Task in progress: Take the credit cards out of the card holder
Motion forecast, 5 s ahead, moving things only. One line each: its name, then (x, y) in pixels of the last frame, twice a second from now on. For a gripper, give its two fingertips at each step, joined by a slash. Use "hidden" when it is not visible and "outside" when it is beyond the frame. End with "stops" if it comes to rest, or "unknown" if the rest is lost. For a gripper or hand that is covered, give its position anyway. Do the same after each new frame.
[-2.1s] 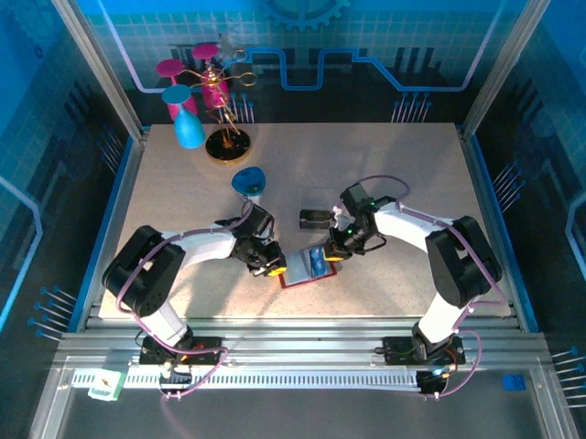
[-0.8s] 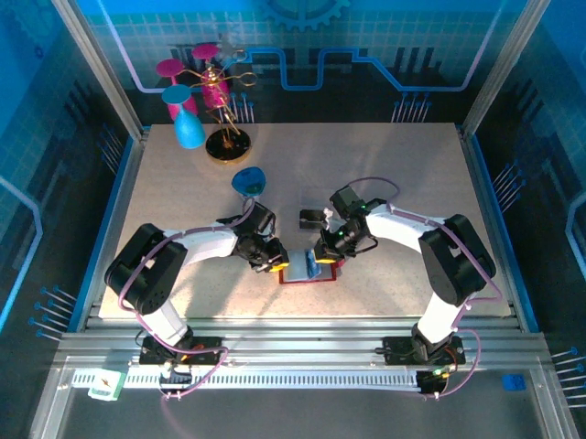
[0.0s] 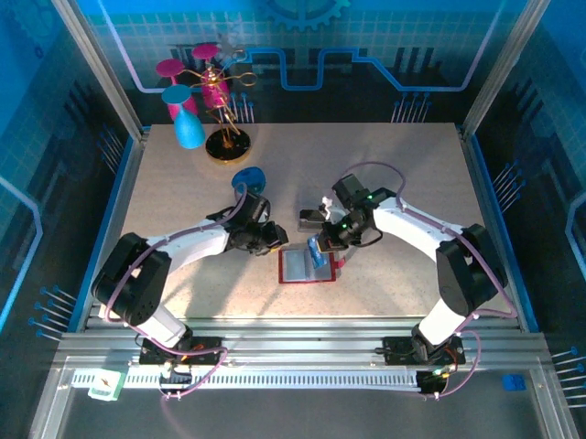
blue credit card: (317, 252) (320, 232) (320, 221) (320, 209) (318, 201) (318, 200) (318, 204) stops
robot's left gripper: (280, 245)/(285, 242) (273, 238)/(279, 234) (271, 238)/(276, 235) (269, 236)/(275, 232) (268, 230)/(274, 226) stops
robot's right gripper: (321, 250)/(321, 250) (323, 233)/(323, 233) (325, 221)/(325, 220) (322, 207)/(322, 207) (321, 197)/(321, 197) (321, 197)/(321, 197) (321, 203)/(321, 203) (322, 206)/(322, 201) (322, 199)/(323, 192) stops

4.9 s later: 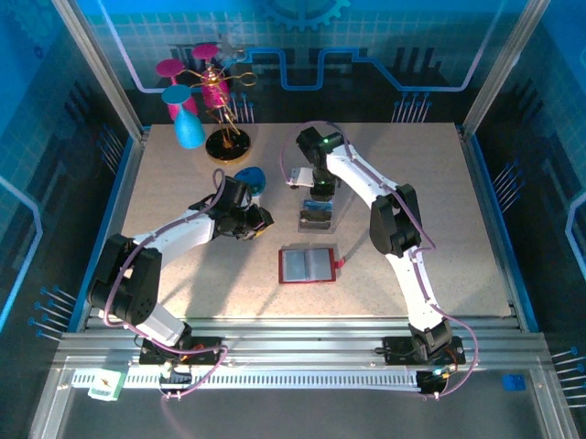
robot's left gripper: (265, 228)/(271, 224) (266, 228)/(272, 223) (270, 233)/(275, 228) (276, 244)/(282, 239) (276, 251)/(282, 247) (280, 257)/(285, 253) stops
robot's right gripper: (321, 198)/(322, 191) (321, 197)/(322, 189) (317, 203)/(320, 195) (309, 224)/(314, 219) (296, 245)/(301, 245) (296, 253)/(300, 254) (296, 261)/(302, 262) (296, 264)/(302, 266) (297, 266)/(304, 268) (301, 267)/(307, 268) (303, 266)/(309, 268)

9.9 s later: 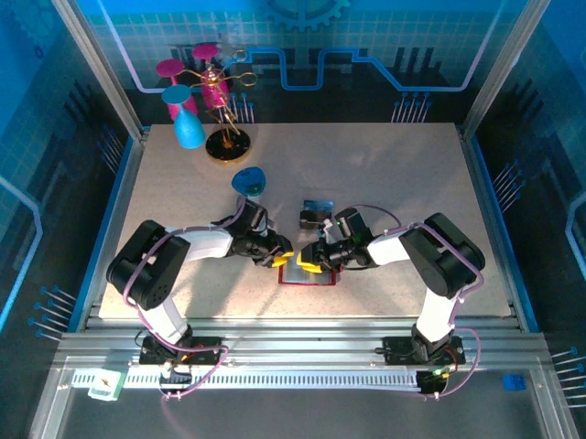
robot's left gripper: (287, 260)/(293, 254) (287, 261)/(294, 256) (288, 263)/(295, 259) (285, 264)/(293, 259) (289, 261)/(296, 256) (288, 267)/(297, 262) (292, 268)/(300, 264) (294, 268)/(302, 264) (293, 266)/(301, 261) (288, 260)/(297, 254) (289, 272)/(298, 266)

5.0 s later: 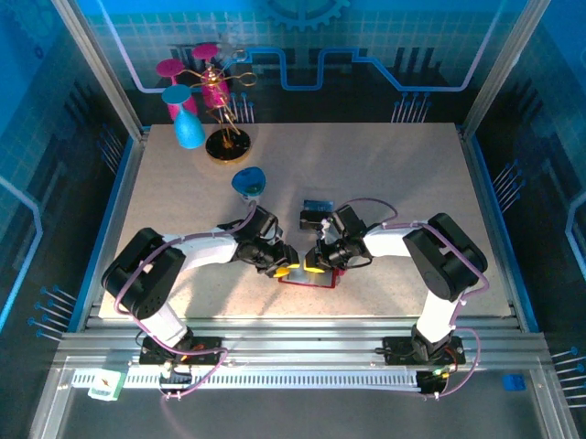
robot's left gripper: (289, 272)/(298, 266) (288, 271)/(297, 266) (288, 272)/(297, 266) (288, 270)/(298, 265) (292, 271)/(301, 265) (292, 273)/(301, 268) (294, 275)/(304, 270) (292, 275)/(301, 269) (295, 285)/(305, 278) (298, 282)/(307, 275) (296, 277)/(306, 271)

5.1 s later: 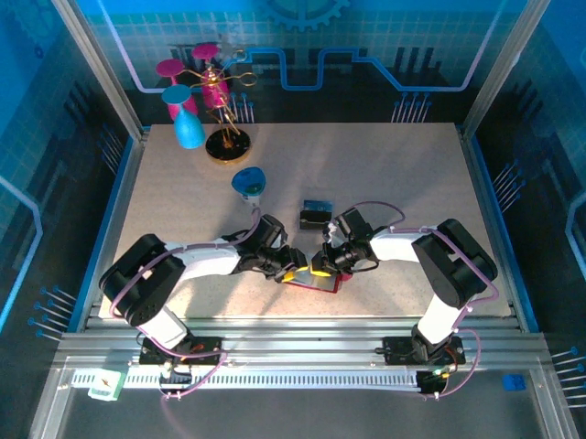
red card holder: (313, 271) (312, 271) (312, 271) (306, 269) (300, 267) (295, 265) (294, 266) (294, 266) (299, 265) (307, 262) (307, 262)
dark blue credit card: hidden hidden (299, 264) (294, 262) (289, 260) (285, 260) (284, 263) (284, 267) (289, 266) (297, 262) (297, 262)
robot's left gripper: (296, 274)/(306, 268) (301, 264)/(310, 258) (305, 258)/(307, 257) (298, 251)/(298, 251) (295, 252)/(295, 252) (295, 253)/(295, 253) (291, 258)/(292, 258) (300, 252)/(305, 249) (316, 256)/(327, 251) (318, 249)/(328, 243) (296, 241)/(305, 235)
robot's right gripper: (312, 271)/(314, 272) (313, 271)/(315, 272) (313, 269)/(315, 270) (321, 265)/(327, 267) (321, 275)/(333, 277) (321, 279)/(327, 280) (329, 271)/(330, 271) (329, 258)/(330, 258) (339, 257)/(339, 257) (346, 258)/(349, 259) (329, 245)/(335, 246)

